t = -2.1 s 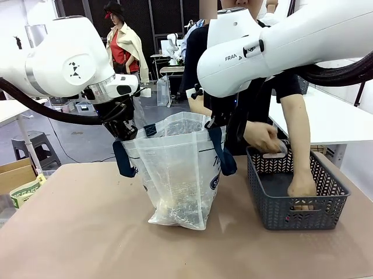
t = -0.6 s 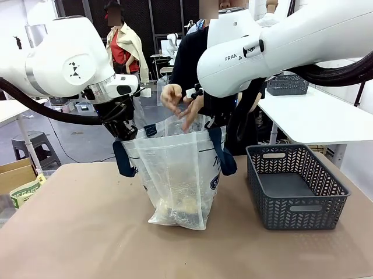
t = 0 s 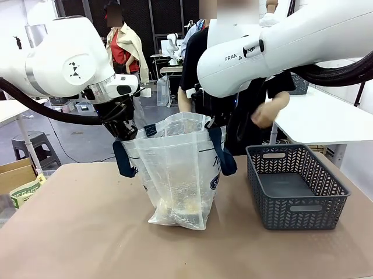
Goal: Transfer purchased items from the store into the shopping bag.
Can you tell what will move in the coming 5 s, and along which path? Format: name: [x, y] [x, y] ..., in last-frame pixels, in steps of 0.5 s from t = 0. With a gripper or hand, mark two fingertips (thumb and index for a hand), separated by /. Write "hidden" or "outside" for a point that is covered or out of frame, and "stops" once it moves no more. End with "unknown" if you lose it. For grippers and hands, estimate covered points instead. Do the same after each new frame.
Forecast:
dark gray plastic basket: [295, 187] [295, 187] [295, 187] [295, 187] [295, 187] [295, 187] [296, 162] [311, 125] [321, 109] [330, 107] [335, 109]
hand on the left: [191, 131]/[186, 139] outside outside outside outside outside [229, 124]/[233, 133] [273, 106]/[278, 120] [300, 102]/[309, 108] [318, 101]/[327, 106] [325, 102]/[333, 107]
hand on the right: [252, 118]/[256, 125] [267, 152]/[270, 159] [262, 150]/[266, 158] [256, 149]/[261, 158] [257, 143]/[269, 155] [270, 146]/[277, 154] [273, 127]/[279, 135] [279, 103]/[284, 110] [287, 95]/[292, 100] [298, 96]/[303, 101] outside
robot's left gripper: [131, 151]/[131, 151] [131, 151]/[131, 151] [131, 151]/[131, 151] [131, 151]/[131, 151] [131, 151]/[131, 151] [131, 151]/[131, 151] [132, 150]/[132, 150] [142, 143]/[141, 143] [150, 141]/[150, 141] [150, 143]/[150, 143] [153, 141]/[153, 141]
robot's right gripper: [221, 142]/[220, 143] [221, 142]/[220, 143] [221, 142]/[220, 143] [221, 142]/[220, 143] [221, 142]/[220, 143] [221, 142]/[220, 143] [220, 142]/[219, 142] [212, 140]/[212, 141] [205, 140]/[205, 140] [204, 141]/[204, 141] [203, 144]/[202, 144]

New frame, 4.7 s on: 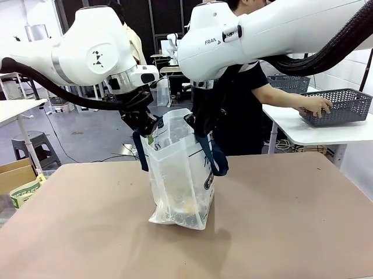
dark gray plastic basket: [287, 85] [287, 85] [287, 85] [287, 85] [287, 85] [287, 85] [287, 85] [287, 85] [289, 86] [298, 90] [306, 95]
hand on the left: [323, 101]/[333, 105] [325, 103]/[334, 108] [289, 129]/[291, 136] [259, 151]/[256, 159] [255, 154]/[251, 161] [251, 157]/[247, 163] [250, 158]/[245, 163] [250, 158]/[245, 163] [250, 158]/[245, 163] [248, 158]/[243, 163] [246, 158]/[240, 163]
hand on the right: [302, 96]/[308, 102] outside outside outside outside outside outside outside [278, 81]/[279, 86] [281, 87]/[284, 88] [284, 93]/[288, 90]
robot's left gripper: [151, 143]/[151, 143] [154, 141]/[154, 141] [161, 145]/[161, 145] [164, 143]/[164, 143] [166, 143]/[166, 143] [169, 143]/[168, 143] [171, 141]/[170, 141] [171, 141]/[170, 141] [183, 136]/[172, 138] [188, 126]/[169, 134] [189, 129]/[169, 138]
robot's right gripper: [205, 142]/[204, 142] [203, 144]/[202, 144] [200, 143]/[200, 143] [193, 142]/[193, 142] [192, 141]/[191, 141] [190, 141]/[190, 141] stops

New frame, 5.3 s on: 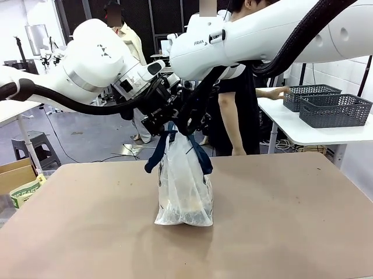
hand on the left: [245, 158]/[239, 163] [241, 158]/[235, 163] [243, 158]/[235, 162] [238, 158]/[230, 162] [232, 157]/[223, 158] [234, 158]/[226, 162] [230, 158]/[222, 161] [228, 158]/[220, 160] [228, 158]/[220, 159] stops
hand on the right: [285, 97]/[291, 91] outside outside outside outside outside [213, 142]/[216, 149] outside outside outside outside
robot's left gripper: [194, 133]/[174, 142] [193, 139]/[173, 146] [190, 141]/[178, 145] [184, 143]/[182, 143] stops
robot's right gripper: [187, 142]/[187, 142] [187, 144]/[187, 144] [188, 143]/[188, 143] [189, 142]/[188, 142] [188, 141]/[187, 141] [190, 139]/[186, 139] [205, 129]/[187, 128] [221, 126]/[197, 125] [238, 118]/[220, 119] [246, 120]/[235, 120] [253, 122]/[250, 129]

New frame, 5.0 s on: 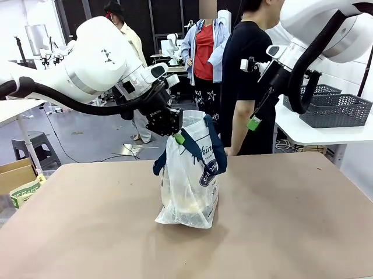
translucent shopping bag with blue handles: [189, 170] [189, 170] [172, 169] [154, 167] [134, 164] [101, 158] [74, 153] [72, 156] [75, 161] [73, 146] [71, 153]
small gray packaged item: [194, 216] [194, 216] [178, 210] [162, 204] [142, 199] [108, 197] [82, 195] [82, 197] [83, 201] [71, 184] [72, 187]
small yellow item: [194, 206] [194, 206] [175, 200] [157, 195] [136, 190] [104, 187] [78, 186] [78, 187] [79, 191] [72, 174] [72, 177]
robot's left gripper: [182, 143]/[182, 143] [182, 143]/[182, 143] [175, 144]/[174, 144] [160, 133]/[158, 133] [129, 122]/[128, 122] [97, 115]/[96, 114] [68, 112]/[67, 111] [66, 114]/[65, 114] [71, 121]/[71, 121] [67, 112]/[66, 112] [64, 124]/[63, 124]

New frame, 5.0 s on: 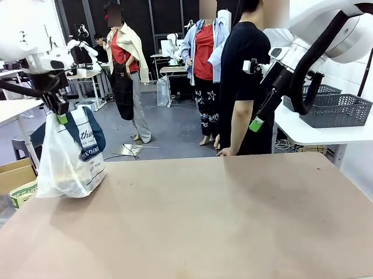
translucent shopping bag with blue handles: [71, 153] [68, 162] stops
small gray packaged item: [72, 187] [76, 192] stops
robot's left gripper: [64, 124]/[63, 124] [56, 137]/[55, 137] [54, 142]/[53, 141] [54, 141]/[53, 141] [54, 141]/[53, 141] [55, 142]/[51, 140] [57, 139]/[45, 134] [54, 124]/[40, 121] [50, 110]/[44, 105] [92, 101]/[90, 91] [105, 109]/[113, 99]

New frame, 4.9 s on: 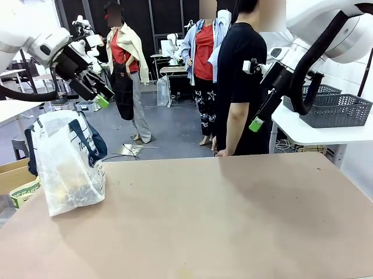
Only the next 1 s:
robot's left gripper: [107, 107]/[113, 97] [99, 114]/[109, 102] [100, 114]/[110, 103]

